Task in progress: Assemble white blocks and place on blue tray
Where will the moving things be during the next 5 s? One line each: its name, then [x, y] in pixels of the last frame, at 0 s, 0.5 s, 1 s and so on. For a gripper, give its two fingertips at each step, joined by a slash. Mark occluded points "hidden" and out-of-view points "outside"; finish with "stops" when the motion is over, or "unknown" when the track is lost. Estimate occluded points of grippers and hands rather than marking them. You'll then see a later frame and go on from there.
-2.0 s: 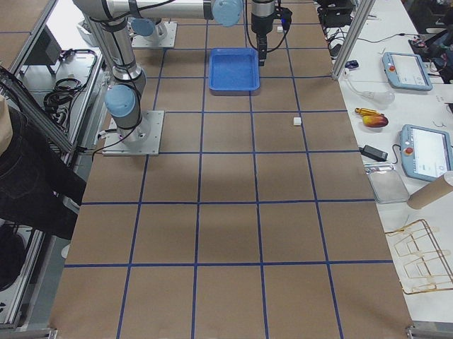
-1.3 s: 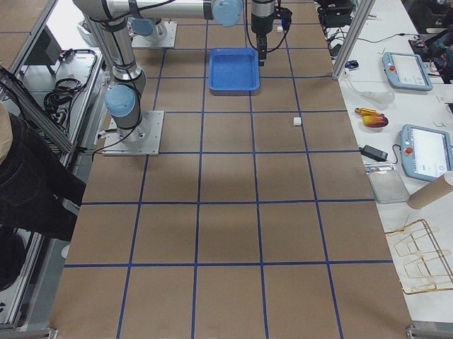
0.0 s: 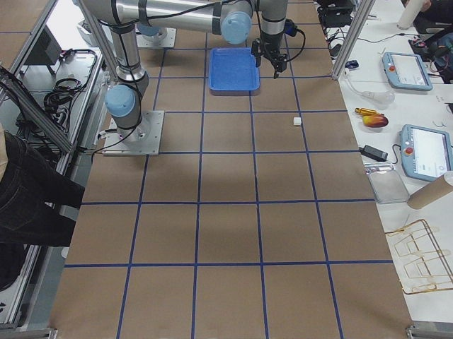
white block: hidden hidden hidden [280, 29] [280, 29] [276, 29] [272, 30] [266, 31] [252, 42] [238, 52] [236, 59]
robot's left gripper: [272, 8]/[272, 17] [276, 15]/[276, 24] [279, 20]/[280, 28] [281, 23]/[281, 32] [280, 25]/[280, 32] [279, 28]/[279, 32] [277, 26]/[277, 29] [264, 31]/[264, 35] [246, 41]/[246, 44] [238, 51]/[237, 55] [237, 61]/[237, 64]
robot's right gripper: [259, 68]/[275, 78] [261, 80]/[282, 88] [269, 102]/[291, 105] [285, 123]/[306, 124] [292, 128]/[311, 131] [291, 124]/[309, 123] [290, 123]/[308, 121] [291, 122]/[309, 122] [291, 122]/[309, 123] stops

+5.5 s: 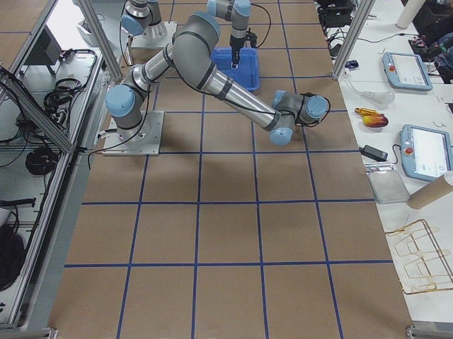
white block: hidden [299, 104] [282, 95] [267, 87] [258, 84] [249, 80] [244, 79] [239, 78] [236, 76] stops
robot's left gripper: [233, 64]/[233, 68] [232, 66]/[233, 70] [232, 67]/[232, 71] [231, 67]/[232, 73] [236, 61]/[237, 66] [236, 58]/[236, 59] [233, 61]/[233, 61] [231, 64]/[231, 64] stops
robot's right gripper: [296, 123]/[303, 123] [296, 108]/[303, 108] [281, 92]/[288, 92] [261, 88]/[268, 87] [252, 87]/[259, 86] [244, 82]/[251, 81] [237, 76]/[243, 76] [233, 78]/[239, 78] stops

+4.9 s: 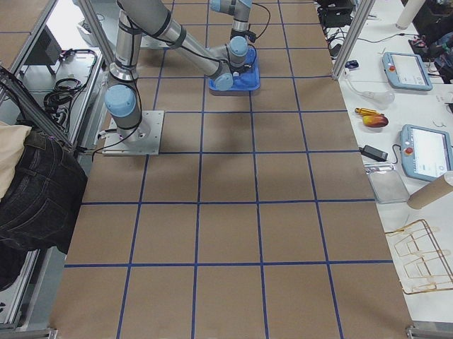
robot's right gripper: [233, 74]/[239, 74] [232, 75]/[238, 75] [230, 75]/[237, 74] [229, 76]/[237, 75] [226, 76]/[241, 75] [225, 76]/[241, 75] [221, 75]/[237, 75] [220, 75]/[235, 75] [218, 73]/[233, 74] [219, 72]/[235, 73] [226, 64]/[243, 65]

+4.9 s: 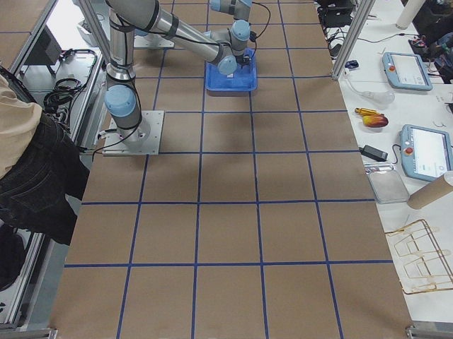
robot's left gripper: [232, 66]/[232, 66] [231, 65]/[231, 65] [229, 67]/[229, 67] [228, 68]/[228, 68] [228, 68]/[228, 68] [234, 63]/[234, 63] [244, 45]/[244, 45] [248, 18]/[248, 18] outside outside outside
robot's right gripper: [225, 66]/[241, 67] [234, 62]/[251, 64] [231, 55]/[251, 61] [231, 46]/[250, 55] [239, 42]/[250, 56] [243, 48]/[248, 63] stops

